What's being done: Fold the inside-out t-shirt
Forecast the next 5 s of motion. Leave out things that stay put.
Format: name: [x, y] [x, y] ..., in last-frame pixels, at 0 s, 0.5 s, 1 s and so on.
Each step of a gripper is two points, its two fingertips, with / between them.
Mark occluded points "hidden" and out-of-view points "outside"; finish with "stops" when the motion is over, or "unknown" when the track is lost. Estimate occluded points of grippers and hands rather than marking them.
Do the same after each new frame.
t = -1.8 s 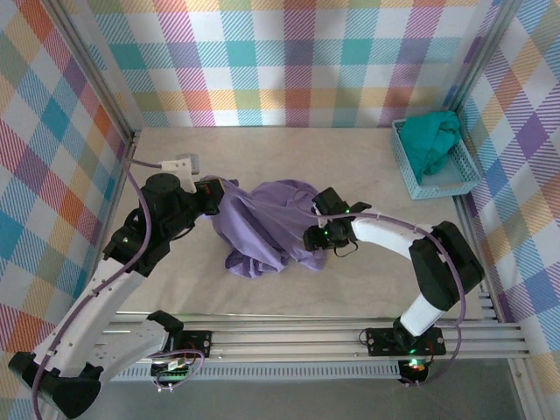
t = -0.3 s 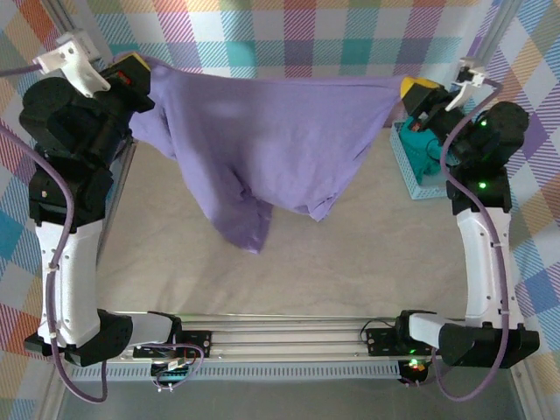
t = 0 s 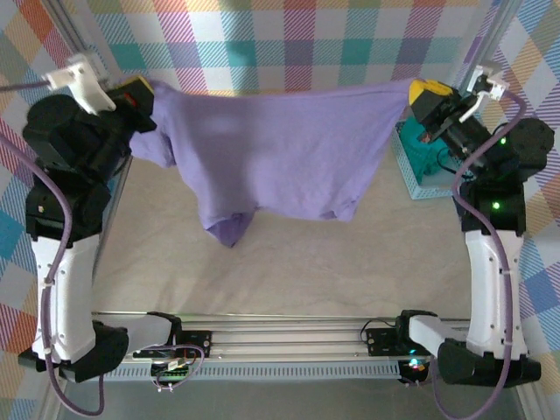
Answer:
purple t-shirt: [261, 147] [280, 191] [266, 105] [255, 117] [261, 161] [267, 132] [257, 73] [243, 115] [250, 166] [255, 207] [254, 207]
robot's left gripper: [141, 79]/[141, 79] [194, 126]/[195, 126] [167, 16]/[167, 16] [106, 25]/[107, 24] [142, 29]/[143, 29] [168, 20]/[168, 20] outside outside [192, 42]/[197, 41] [223, 124]/[240, 120] [294, 215]/[307, 229]
robot's right gripper: [415, 82]/[416, 82] [382, 119]/[383, 119] [394, 37]/[394, 37] [419, 61]/[420, 61] [412, 59]/[412, 59] [391, 30]/[392, 30] [404, 26]/[405, 26] [432, 33]/[433, 33] [380, 44]/[382, 44] [341, 127]/[350, 128] [338, 209]/[350, 209]

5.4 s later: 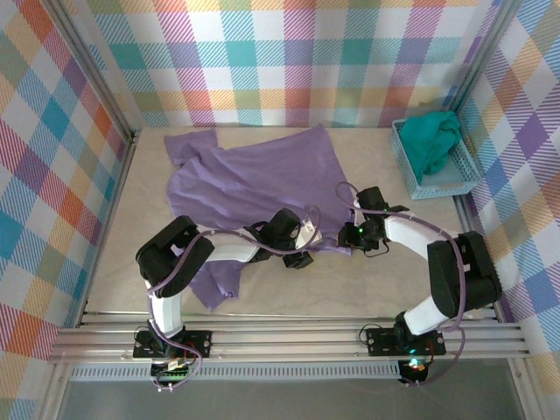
robot's left gripper: [303, 241]/[310, 256] [301, 236]/[301, 236] [298, 229]/[298, 229] [299, 232]/[299, 232] [299, 232]/[299, 232] [299, 233]/[299, 233] [298, 233]/[298, 233] [292, 231]/[292, 231] stops
robot's right gripper: [341, 243]/[351, 244] [341, 211]/[341, 211] [341, 213]/[352, 214] [330, 229]/[343, 227] [346, 220]/[352, 219] [341, 218]/[347, 218] [344, 216]/[345, 216] [330, 213]/[331, 213] [350, 209]/[352, 209] [343, 221]/[354, 223] [340, 219]/[349, 220]

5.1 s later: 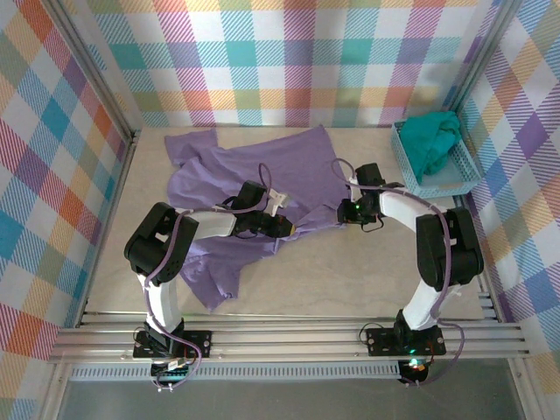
purple t-shirt: [248, 202] [248, 202] [248, 202] [245, 199] [251, 196] [257, 192] [263, 188] [263, 188] [263, 188] [265, 177] [264, 173]
robot's left gripper: [293, 230]/[293, 230] [293, 230]/[293, 230] [293, 230]/[293, 230] [290, 213]/[294, 214] [240, 222]/[253, 218] [258, 209]/[271, 205] [253, 248]/[271, 250] [248, 281]/[266, 286] [252, 284]/[256, 285] [230, 226]/[231, 226] [115, 119]/[115, 119]
robot's right gripper: [341, 218]/[349, 218] [344, 219]/[349, 220] [344, 222]/[345, 222] [341, 195]/[341, 195] [358, 179]/[359, 180] [382, 160]/[382, 160] [378, 174]/[378, 174] [376, 170]/[377, 170] [376, 171]/[376, 172] [379, 162]/[379, 162] [422, 116]/[423, 116]

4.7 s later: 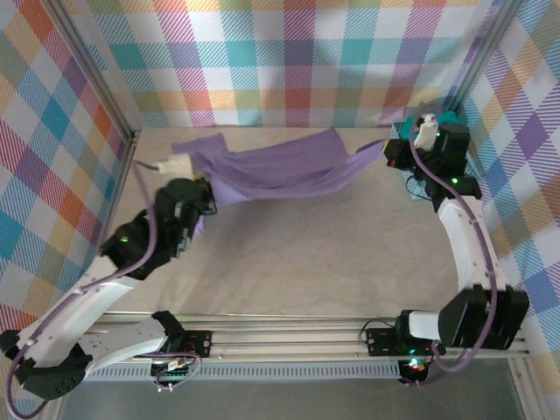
purple t-shirt: [267, 169] [263, 175] [284, 192] [282, 200] [280, 208] [279, 214] [280, 212] [279, 213] [279, 213] [279, 213] [280, 208]
robot's left gripper: [197, 178]/[198, 178] [83, 95]/[83, 95] [156, 71]/[156, 71] [55, 85]/[55, 84] outside [180, 52]/[180, 52] [204, 104]/[220, 103] [214, 167]/[229, 158] [213, 221]/[228, 213] [212, 236]/[228, 228] [211, 253]/[228, 246]
robot's right gripper: [387, 144]/[387, 145] [440, 110]/[441, 110] [409, 96]/[409, 96] [449, 102]/[450, 102] [483, 119]/[485, 118] [405, 82]/[406, 83] [362, 106]/[371, 107] [367, 199]/[380, 204] [380, 255]/[394, 263] [385, 259]/[391, 263] [385, 228]/[386, 228]

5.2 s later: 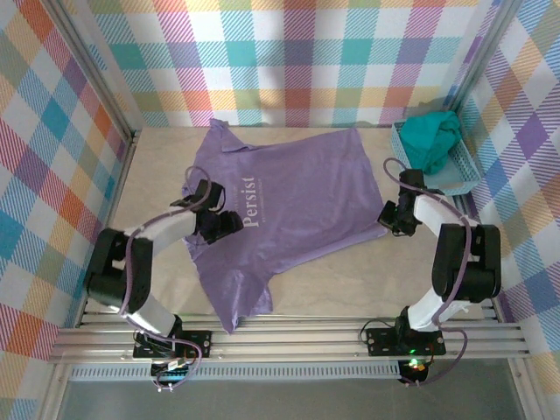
purple t-shirt: [280, 206] [285, 193] [284, 191] [283, 191] [283, 191] [279, 182] [271, 176] [286, 209] [270, 205] [254, 201] [269, 206]
robot's left gripper: [222, 235]/[238, 228] [243, 192]/[258, 187] [217, 248]/[233, 244] [215, 282]/[228, 279] [218, 286]/[220, 285] [198, 182]/[198, 182] [51, 104]/[51, 104] [145, 64]/[145, 64] [52, 100]/[52, 100] [9, 81]/[9, 81] [171, 57]/[172, 57]
robot's right gripper: [388, 226]/[388, 226] [388, 208]/[388, 208] [385, 207]/[386, 207] [385, 205]/[385, 206] [385, 208]/[386, 209] [400, 170]/[401, 171] [481, 138]/[482, 138] [433, 111]/[434, 111] [461, 126]/[462, 126] [491, 137]/[492, 137] [416, 101]/[416, 101]

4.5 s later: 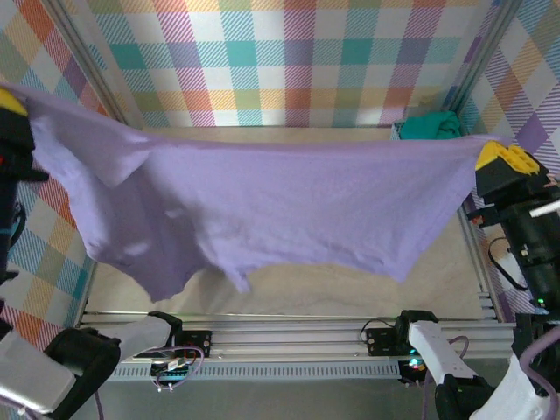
purple t-shirt: [254, 201] [269, 206] [285, 210] [285, 209] [285, 209] [285, 209] [285, 209] [285, 209] [283, 209] [284, 201] [286, 189]
robot's left gripper: [7, 83]/[7, 83] [170, 56]/[170, 56] [203, 124]/[221, 118] [213, 149]/[230, 136] [227, 196]/[246, 186] [225, 237]/[246, 230] [213, 302]/[233, 299] [218, 310]/[230, 309] [220, 309]/[220, 309] [219, 265]/[219, 265] [212, 217]/[212, 217]
robot's right gripper: [492, 138]/[493, 138] [417, 101]/[418, 101] [362, 123]/[372, 126] [374, 185]/[389, 191] [397, 244]/[411, 253] [400, 245]/[401, 246] [398, 234]/[398, 235] [397, 232]/[398, 232] [398, 236]/[398, 236] [401, 219]/[401, 220] [388, 185]/[389, 186]

